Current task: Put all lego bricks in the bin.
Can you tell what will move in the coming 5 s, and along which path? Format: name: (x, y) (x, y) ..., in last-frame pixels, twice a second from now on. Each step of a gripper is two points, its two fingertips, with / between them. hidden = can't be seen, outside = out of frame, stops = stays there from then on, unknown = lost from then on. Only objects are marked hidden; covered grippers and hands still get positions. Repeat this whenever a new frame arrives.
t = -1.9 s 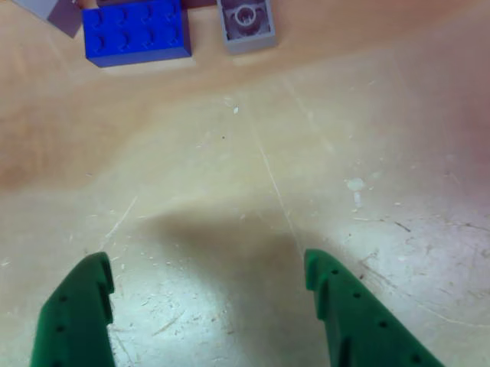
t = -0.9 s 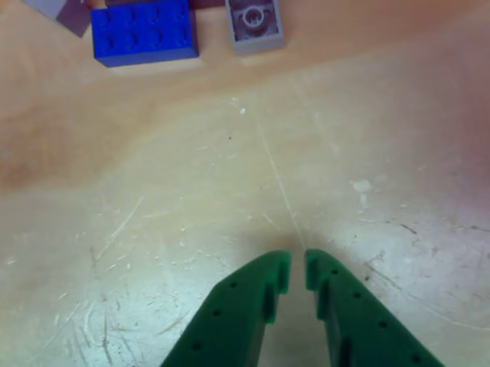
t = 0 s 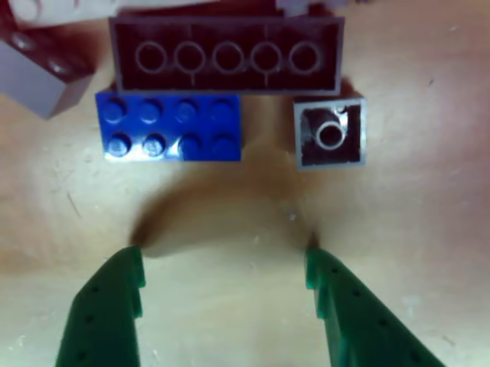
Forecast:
blue 2x4 lego brick: (169, 126) (210, 246) (247, 265) (260, 261) (313, 245) hidden hidden hidden hidden (335, 225) hidden
light gray 2x4 lego brick: (31, 69) (70, 186) (109, 186) hidden hidden (214, 203) (204, 207) (239, 239) (278, 263) (285, 265) hidden
gray 2x2 lego brick: (330, 132) (356, 224) (389, 227) hidden hidden (436, 165) (462, 160) (483, 260) (438, 283) hidden hidden
dark gray 2x6 lego brick: (227, 55) (263, 176) (307, 174) (256, 365) hidden (358, 145) (379, 137) (414, 205) (378, 223) hidden hidden
brown 2x6 lego brick: hidden (100, 63) (155, 73) (193, 349) hidden (220, 108) (211, 93) (265, 100) (259, 120) hidden hidden
black 2x4 lego brick: hidden (142, 0) (198, 0) (193, 318) hidden (234, 35) (220, 14) (299, 21) (290, 57) hidden hidden
light gray 2x4 lego brick: (348, 0) (375, 102) (417, 106) (276, 334) hidden (424, 63) (455, 41) hidden (407, 167) hidden hidden
red 2x2 lego brick: hidden (482, 59) (488, 88) (313, 312) hidden (488, 15) hidden hidden (475, 139) hidden hidden
white 2x6 lego brick: (115, 0) (171, 122) (218, 127) (220, 361) hidden (278, 131) (282, 119) (331, 146) (319, 161) hidden hidden
green 2x2 lego brick: hidden hidden hidden hidden hidden hidden hidden (469, 0) (367, 17) hidden hidden
blue 2x4 lego brick: hidden (282, 4) (337, 8) (236, 312) hidden (335, 15) (359, 6) (444, 80) (406, 114) hidden hidden
red 2x4 lego brick: hidden (364, 40) (406, 45) (269, 314) hidden (404, 27) (428, 11) (472, 115) (435, 153) hidden hidden
blue 2x2 lego brick: hidden hidden hidden hidden hidden hidden hidden (481, 40) (384, 53) hidden hidden
green robot gripper: (136, 247)/(311, 249) (124, 248)/(311, 250) (181, 244)/(312, 249) (164, 246)/(313, 250) (97, 252)/(310, 248) (99, 252)/(311, 248) (102, 252)/(311, 249) (181, 249)/(311, 250) (248, 247)/(311, 250) (258, 246)/(312, 249) (221, 246)/(312, 249)

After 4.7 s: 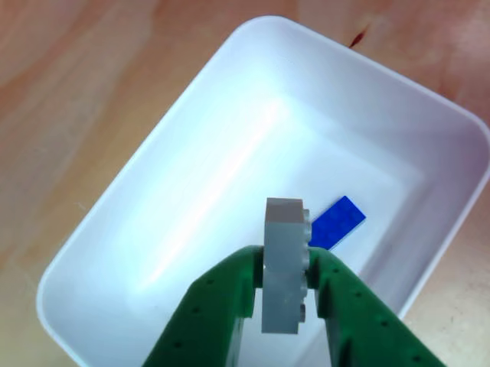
blue 2x4 lego brick: (335, 225) hidden hidden hidden hidden (361, 224) (444, 173) hidden hidden hidden hidden
light gray 2x4 lego brick: (285, 265) hidden hidden hidden hidden (309, 159) (393, 102) hidden hidden hidden hidden
gray 2x2 lego brick: hidden hidden (248, 103) (243, 250) (278, 256) (278, 256) (409, 247) hidden hidden hidden hidden
dark gray 2x6 lego brick: hidden hidden (160, 37) (136, 186) (173, 187) hidden hidden (167, 47) (210, 215) (214, 279) (216, 292)
brown 2x6 lego brick: hidden hidden hidden (0, 63) (4, 88) hidden hidden hidden (54, 220) (49, 299) (30, 276)
black 2x4 lego brick: hidden hidden hidden hidden (27, 15) hidden hidden hidden (32, 165) (13, 251) (5, 212)
light gray 2x4 lego brick: hidden hidden hidden (224, 126) (247, 130) hidden (167, 365) (249, 0) (227, 134) (217, 196) (227, 168)
red 2x2 lego brick: hidden hidden hidden (342, 80) (344, 89) hidden (197, 339) hidden (280, 45) (261, 101) (270, 64)
white 2x6 lego brick: hidden hidden hidden (54, 109) (102, 124) hidden hidden (80, 0) (130, 200) (121, 266) (124, 244)
green 2x2 lego brick: hidden hidden hidden hidden hidden hidden (69, 333) hidden (28, 84) (5, 167) hidden
blue 2x4 lego brick: hidden hidden hidden (103, 34) (148, 55) hidden (113, 364) hidden (117, 127) (97, 165) (96, 126)
red 2x4 lego brick: hidden hidden hidden (213, 61) (236, 78) hidden (152, 351) hidden (194, 96) (181, 161) (181, 122)
blue 2x2 lego brick: hidden hidden hidden hidden hidden hidden (109, 320) hidden (93, 44) (49, 118) (29, 77)
blue 2x2 lego brick: hidden hidden hidden (222, 0) (240, 2) hidden (139, 322) hidden (156, 33) (117, 66) hidden
blue 2x2 lego brick: hidden hidden hidden hidden (119, 4) hidden (90, 348) hidden (72, 97) (46, 177) (28, 145)
small black lego brick: hidden hidden hidden hidden (309, 0) hidden (172, 304) hidden (208, 0) (178, 48) hidden
narrow green lego brick: hidden hidden hidden hidden hidden hidden hidden hidden hidden (90, 226) (79, 180)
green robot gripper: (258, 246)/(312, 248) (196, 247)/(312, 249) (147, 247)/(311, 250) (152, 246)/(311, 249) (243, 245)/(313, 249) (243, 245)/(313, 249) (38, 266)/(310, 249) (56, 262)/(311, 249) (83, 255)/(310, 248) (140, 246)/(310, 248) (163, 245)/(310, 248)

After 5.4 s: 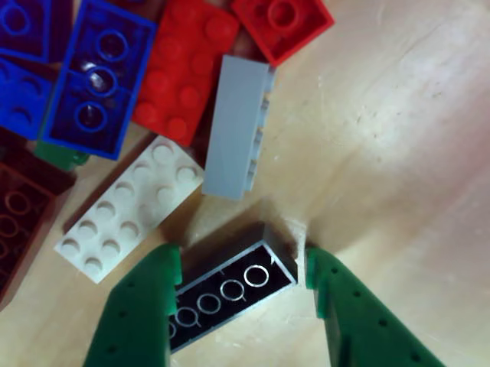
blue 2x4 lego brick: hidden hidden hidden (370, 239) (469, 133) hidden hidden hidden (256, 217) (347, 193) hidden
light gray 2x4 lego brick: hidden hidden hidden (297, 189) (400, 82) hidden hidden hidden (175, 182) (285, 152) hidden
gray 2x2 lego brick: hidden hidden hidden (361, 334) (458, 219) hidden hidden hidden (286, 315) (371, 283) hidden
dark gray 2x6 lego brick: (217, 292) (241, 281) (278, 300) (277, 299) hidden hidden hidden hidden (309, 199) (413, 185) hidden
brown 2x6 lego brick: (11, 237) (41, 219) (137, 240) hidden hidden (228, 193) (249, 219) (270, 244) (278, 253) (381, 191) hidden
black 2x4 lego brick: (0, 157) (22, 156) (109, 199) hidden hidden (198, 137) (187, 149) (177, 162) hidden hidden (231, 144)
light gray 2x4 lego brick: (238, 128) (257, 104) (292, 141) hidden hidden (446, 91) (449, 108) (452, 125) hidden hidden (444, 358)
red 2x2 lego brick: (283, 17) (298, 11) (314, 54) hidden (329, 284) (483, 4) (476, 26) (470, 48) hidden hidden (485, 333)
white 2x6 lego brick: (129, 209) (155, 188) (220, 210) hidden hidden (336, 164) (361, 176) (385, 188) hidden hidden (318, 365)
green 2x2 lego brick: hidden hidden (96, 132) hidden hidden (208, 59) (233, 85) (259, 112) hidden hidden (348, 218)
blue 2x4 lego brick: (100, 80) (125, 62) (195, 119) hidden (249, 304) (335, 58) (344, 82) (354, 105) hidden hidden (402, 284)
red 2x4 lego brick: (184, 69) (203, 54) (250, 104) hidden (285, 302) (400, 46) (404, 65) (407, 85) hidden hidden (442, 310)
blue 2x2 lego brick: (19, 21) (50, 17) (141, 86) hidden (215, 290) (270, 14) (286, 46) (302, 79) hidden hidden (395, 233)
blue 2x2 lego brick: hidden hidden (194, 33) hidden (231, 339) hidden hidden (358, 45) hidden hidden (453, 250)
blue 2x2 lego brick: (15, 98) (45, 83) (138, 138) hidden hidden (255, 73) (275, 98) (295, 123) hidden hidden (356, 248)
small black lego brick: hidden hidden (242, 23) hidden (256, 333) hidden hidden (398, 27) hidden hidden (481, 271)
narrow green lego brick: (67, 134) (95, 119) (173, 161) hidden hidden (289, 101) (306, 122) (323, 142) hidden hidden (366, 275)
green robot gripper: (175, 245)/(311, 248) (194, 244)/(311, 247) (243, 245)/(312, 249) (213, 247)/(311, 249) (103, 253)/(310, 250) (140, 248)/(310, 249) (183, 247)/(311, 249) (226, 246)/(313, 249) (235, 245)/(313, 249) (139, 252)/(311, 249) (94, 255)/(311, 250)

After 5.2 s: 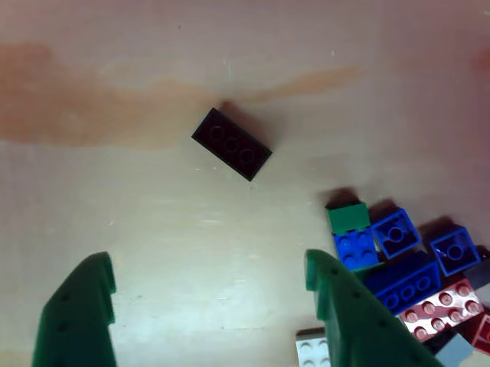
blue 2x4 lego brick: hidden hidden hidden hidden hidden (155, 0) (231, 110) hidden hidden hidden hidden
dark gray 2x6 lego brick: hidden hidden hidden hidden hidden (266, 0) (315, 111) hidden hidden hidden hidden
brown 2x6 lego brick: hidden hidden hidden hidden hidden (224, 0) (284, 95) hidden hidden hidden hidden
black 2x4 lego brick: (231, 144) (168, 160) (223, 228) (278, 297) (277, 298) (278, 298) (278, 298) (345, 186) (449, 11) hidden hidden
light gray 2x4 lego brick: (444, 358) hidden hidden hidden hidden hidden hidden hidden (259, 200) (182, 130) (225, 184)
red 2x2 lego brick: (485, 333) hidden hidden hidden hidden hidden hidden hidden (281, 160) (224, 47) (269, 163)
white 2x6 lego brick: (318, 365) hidden hidden hidden hidden hidden hidden hidden (210, 232) (98, 174) (170, 255)
green 2x2 lego brick: (348, 218) (300, 314) hidden hidden hidden hidden hidden hidden (160, 158) hidden hidden
blue 2x4 lego brick: (402, 284) hidden hidden hidden hidden hidden hidden hidden (206, 169) (67, 62) (151, 174)
red 2x4 lego brick: (442, 310) hidden hidden hidden hidden hidden hidden hidden (240, 168) (145, 60) (208, 174)
blue 2x2 lego brick: (395, 233) hidden hidden hidden hidden hidden hidden hidden (184, 142) (19, 4) hidden
blue 2x2 lego brick: (453, 250) hidden hidden hidden hidden hidden (32, 362) (110, 273) (224, 128) (107, 0) hidden
blue 2x2 lego brick: (356, 248) (300, 362) hidden hidden hidden hidden hidden hidden (168, 167) (0, 60) (101, 171)
small black lego brick: (481, 271) hidden hidden hidden hidden hidden (62, 356) (139, 269) (258, 135) hidden hidden
narrow green lego brick: (366, 275) hidden hidden hidden hidden hidden hidden hidden (181, 188) (28, 95) (120, 200)
green robot gripper: (104, 253)/(311, 250) (80, 257)/(310, 249) (161, 251)/(312, 249) (242, 245)/(313, 249) (242, 246)/(313, 250) (242, 246)/(313, 250) (242, 245)/(314, 249) (209, 246)/(312, 250) (156, 248)/(310, 251) (143, 246)/(311, 249) (191, 247)/(311, 250)

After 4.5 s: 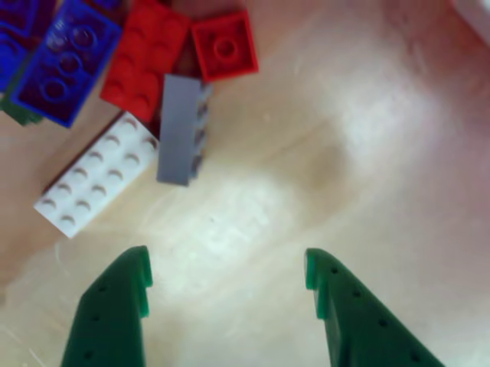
blue 2x4 lego brick: hidden hidden hidden hidden (478, 66) hidden hidden hidden hidden hidden (273, 216)
light gray 2x4 lego brick: hidden hidden (488, 164) (479, 108) (460, 13) hidden hidden hidden hidden hidden (248, 173)
gray 2x2 lego brick: hidden hidden hidden hidden (484, 153) hidden hidden hidden hidden hidden (292, 296)
black 2x4 lego brick: hidden hidden (452, 201) (438, 149) (413, 61) hidden hidden hidden hidden hidden (214, 221)
light gray 2x4 lego brick: (182, 130) (225, 184) (268, 239) hidden hidden hidden hidden hidden hidden hidden (286, 169)
red 2x2 lego brick: (224, 47) (269, 163) (313, 280) (311, 282) (278, 209) (207, 0) (186, 165) (261, 169) (253, 233) (272, 260) (278, 263)
white 2x6 lego brick: (98, 174) (170, 255) (243, 335) (251, 333) (217, 275) (29, 83) (39, 256) (81, 256) (89, 300) (108, 306) hidden
green 2x2 lego brick: hidden hidden hidden hidden (162, 207) hidden hidden hidden hidden (0, 151) hidden
blue 2x4 lego brick: (67, 62) (151, 174) (234, 287) (247, 289) (211, 218) (4, 0) (26, 158) (80, 147) (70, 211) (95, 214) hidden
red 2x4 lego brick: (145, 60) (208, 174) (270, 289) (274, 290) (240, 216) (88, 0) (97, 158) (162, 152) (152, 212) (168, 214) hidden
blue 2x2 lego brick: (19, 4) hidden hidden hidden (191, 197) hidden (0, 136) (34, 67) (30, 134) (58, 151) hidden
blue 2x2 lego brick: (107, 0) hidden hidden hidden (225, 182) hidden (74, 121) (138, 59) (133, 129) (147, 138) (75, 321)
blue 2x2 lego brick: (0, 60) (101, 171) (203, 283) (220, 287) (180, 220) hidden hidden (6, 107) (1, 188) (28, 198) hidden
small black lego brick: hidden hidden (309, 300) (287, 256) (250, 182) hidden (136, 127) (210, 72) (204, 139) (209, 144) (109, 317)
narrow green lego brick: (28, 95) (120, 200) (213, 306) (229, 306) (192, 237) hidden hidden (32, 149) (13, 222) (47, 233) hidden
green robot gripper: (143, 246)/(311, 249) (191, 247)/(311, 250) (239, 248)/(311, 250) (216, 249)/(311, 251) (145, 249)/(310, 252) (152, 246)/(310, 250) (177, 245)/(311, 249) (179, 245)/(311, 249) (195, 245)/(311, 249) (234, 245)/(312, 249) (242, 246)/(312, 249)

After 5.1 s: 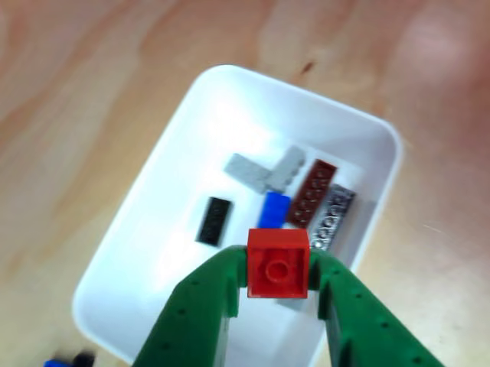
blue 2x4 lego brick: (273, 216) (393, 118) hidden hidden hidden (391, 202) hidden hidden hidden hidden hidden
light gray 2x4 lego brick: (248, 173) (368, 68) hidden hidden hidden (350, 154) hidden hidden hidden hidden hidden
gray 2x2 lego brick: (292, 296) (405, 199) hidden hidden hidden (433, 290) hidden hidden hidden hidden hidden
dark gray 2x6 lego brick: (332, 219) (456, 127) hidden hidden hidden (464, 196) hidden hidden hidden hidden hidden
brown 2x6 lego brick: (311, 193) (439, 96) hidden hidden hidden (435, 167) hidden hidden hidden hidden hidden
black 2x4 lego brick: (214, 221) (328, 116) hidden hidden hidden (322, 219) hidden hidden hidden hidden hidden
light gray 2x4 lego brick: (286, 169) (415, 66) hidden hidden hidden (400, 142) hidden hidden hidden hidden hidden
white 2x6 lego brick: hidden (158, 340) (209, 299) (259, 277) (277, 300) (277, 301) hidden hidden hidden hidden hidden
green 2x2 lego brick: hidden hidden hidden (82, 125) hidden hidden hidden hidden (175, 223) (257, 249) (285, 257)
blue 2x4 lego brick: hidden (146, 287) (190, 209) (247, 145) hidden hidden hidden hidden (358, 249) (420, 295) (403, 314)
red 2x4 lego brick: hidden (176, 283) (246, 201) (321, 149) hidden hidden hidden hidden (387, 315) (450, 360) (434, 363)
blue 2x2 lego brick: hidden (127, 267) (148, 169) (182, 77) hidden hidden hidden hidden (324, 193) (400, 236) (379, 252)
blue 2x2 lego brick: (56, 365) (162, 249) (218, 137) (292, 43) hidden hidden hidden hidden (432, 216) (488, 275) hidden
blue 2x2 lego brick: hidden (119, 293) (131, 216) (149, 157) hidden hidden hidden hidden (228, 261) (287, 300) (285, 333)
small black lego brick: (83, 362) (186, 246) (268, 131) (356, 53) hidden hidden hidden hidden (439, 271) (488, 325) hidden
narrow green lego brick: hidden (132, 309) (157, 244) (191, 188) hidden hidden hidden hidden (277, 272) (334, 317) (321, 351)
green robot gripper: (242, 246)/(312, 249) (102, 255)/(310, 252) (124, 250)/(310, 249) (176, 246)/(310, 247) (244, 245)/(311, 248) (240, 246)/(311, 250) (221, 246)/(311, 250) (201, 246)/(311, 250) (182, 245)/(311, 250) (187, 246)/(310, 250) (257, 247)/(312, 250)

